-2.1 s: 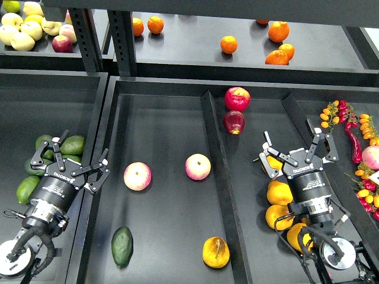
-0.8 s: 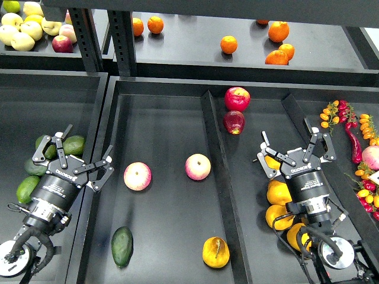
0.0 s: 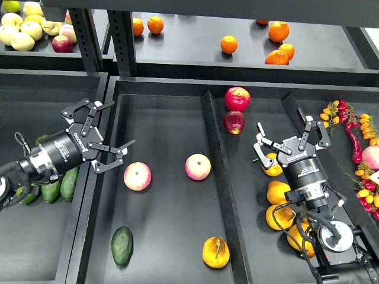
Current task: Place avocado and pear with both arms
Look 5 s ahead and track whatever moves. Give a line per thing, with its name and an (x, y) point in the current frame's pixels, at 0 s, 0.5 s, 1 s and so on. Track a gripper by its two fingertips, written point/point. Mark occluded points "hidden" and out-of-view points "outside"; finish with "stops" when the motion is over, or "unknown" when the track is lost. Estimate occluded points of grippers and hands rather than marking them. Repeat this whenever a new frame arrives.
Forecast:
dark green avocado: (122, 246) (122, 246) (122, 246) (122, 246) (122, 246) (122, 246) (122, 246) (122, 246) (123, 247) (127, 244) (135, 235)
robot's left gripper: (115, 105)/(136, 140) (141, 124)/(132, 160) (144, 178)/(116, 195) (137, 210)/(106, 218) (134, 221)/(103, 227) (132, 228)/(101, 235) (137, 228)/(107, 235) (137, 232)/(106, 239) (139, 237)/(109, 244) (134, 240)/(116, 244) (134, 228)/(122, 230)
robot's right gripper: (297, 114)/(261, 127) (300, 118)/(265, 130) (314, 125)/(278, 133) (328, 125)/(292, 131) (330, 124)/(293, 131) (330, 123)/(293, 130) (330, 123)/(293, 130) (330, 123)/(294, 129) (330, 123)/(294, 129) (333, 123)/(296, 129) (334, 121)/(297, 127)

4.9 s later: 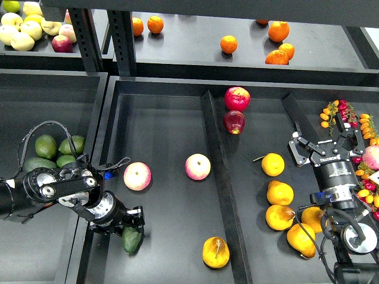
dark green avocado: (132, 237) (144, 229) (93, 175) (46, 172) (41, 177) (38, 188) (36, 199) (32, 215) (29, 217) stops
robot's left gripper: (132, 230)/(119, 233) (144, 207)/(133, 211) (75, 158)/(63, 165) (41, 164)/(29, 173) (38, 176)/(25, 187) (38, 181)/(23, 193) (44, 176)/(17, 198) (43, 173)/(16, 195) (41, 169)/(13, 190) (46, 167)/(19, 189) (56, 170)/(29, 191)
robot's right gripper: (334, 121)/(297, 127) (335, 121)/(297, 127) (334, 121)/(297, 127) (335, 117)/(297, 123) (336, 115)/(298, 122) (336, 114)/(297, 121) (336, 114)/(298, 121) (338, 113)/(299, 121) (323, 133)/(301, 163) (303, 142)/(303, 176) (226, 173)/(243, 199)

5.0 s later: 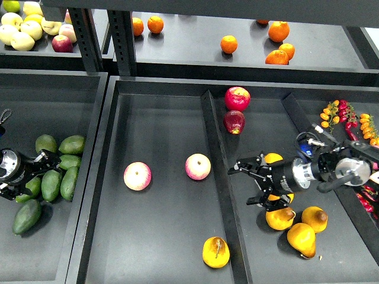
yellow pear with brown stem: (216, 253) (216, 253) (216, 253) (216, 253) (216, 253) (216, 252) (217, 250) (223, 231) (242, 192) (259, 195) (264, 222)
robot's left gripper: (54, 170)/(28, 191) (70, 169)/(44, 190) (75, 168)/(51, 189) (79, 166)/(55, 187) (79, 166)/(55, 187) (79, 166)/(55, 188) (79, 167)/(55, 188) (80, 168)/(56, 189) (78, 166)/(54, 188) (81, 164)/(57, 186) (82, 162)/(59, 184)
robot's right gripper: (230, 169)/(246, 196) (211, 201)/(233, 221) (212, 214)/(236, 234) (208, 228)/(234, 246) (209, 230)/(234, 246) (213, 237)/(232, 250) (218, 240)/(221, 242) (212, 203)/(213, 203) (225, 169)/(225, 169) (269, 182)/(270, 183) (272, 220)/(272, 221)

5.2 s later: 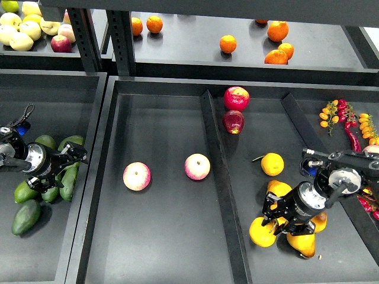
yellow pear with brown stem: (264, 231) (263, 243) (263, 249) stops
robot's left gripper: (82, 162)/(59, 184) (82, 162)/(59, 184) (80, 162)/(57, 184) (78, 150)/(57, 174) (80, 108)/(77, 140) (90, 101)/(101, 132) (106, 102)/(125, 129) (111, 85)/(137, 108) (79, 76)/(112, 94) (63, 83)/(98, 99) (67, 103)/(102, 121)
robot's right gripper: (271, 226)/(272, 227) (269, 230)/(275, 235) (266, 224)/(292, 244) (273, 206)/(296, 230) (299, 136)/(304, 167) (308, 119)/(295, 149) (273, 88)/(246, 104) (266, 82)/(236, 94) (294, 92)/(262, 97) (288, 102)/(256, 111) (285, 129)/(254, 140)

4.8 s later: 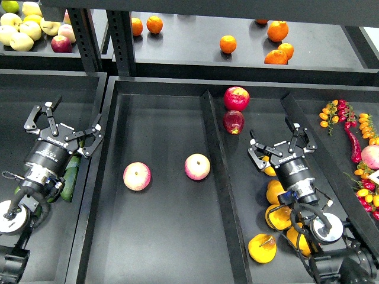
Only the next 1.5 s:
robot's left gripper: (66, 96)/(101, 114) (70, 116)/(104, 135) (69, 125)/(103, 143) (67, 119)/(102, 137)
robot's right gripper: (286, 118)/(254, 129) (285, 139)/(253, 150) (283, 142)/(251, 155) (287, 131)/(253, 143)

